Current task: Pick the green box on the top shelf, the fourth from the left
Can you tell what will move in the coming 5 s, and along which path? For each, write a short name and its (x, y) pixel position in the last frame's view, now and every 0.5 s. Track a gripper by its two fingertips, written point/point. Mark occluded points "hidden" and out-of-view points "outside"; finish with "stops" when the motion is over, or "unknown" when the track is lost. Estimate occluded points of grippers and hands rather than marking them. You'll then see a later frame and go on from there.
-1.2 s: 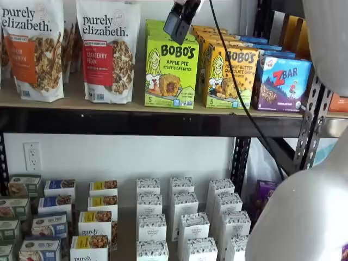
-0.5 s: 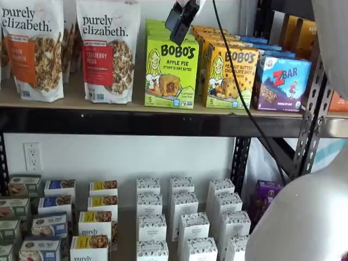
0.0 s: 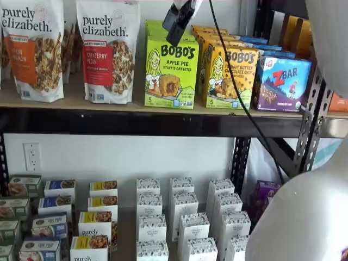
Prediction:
robot gripper: (172, 44)/(167, 28) (172, 42)/(167, 27) (173, 43)/(168, 28) (175, 46)/(170, 32) (176, 52)/(171, 38) (175, 57)/(171, 42) (175, 61)/(170, 45) (175, 64)/(171, 48) (175, 65)/(171, 50) (174, 66)/(171, 51) (173, 66)/(171, 54)

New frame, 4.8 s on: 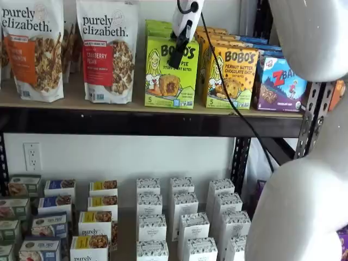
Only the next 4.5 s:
green Bobo's apple pie box: (171, 73) (171, 73) (171, 73) (172, 72) (172, 72) (173, 71) (177, 71) (180, 73) (184, 75) (188, 78)
robot gripper: (174, 66)/(171, 52) (172, 65)/(171, 56) (172, 65)/(171, 57) (172, 65)/(171, 57) (172, 64)/(171, 57) (173, 63)/(173, 56) (177, 62)/(176, 55) (181, 63)/(180, 56) (185, 65)/(184, 58) (190, 68)/(188, 60)

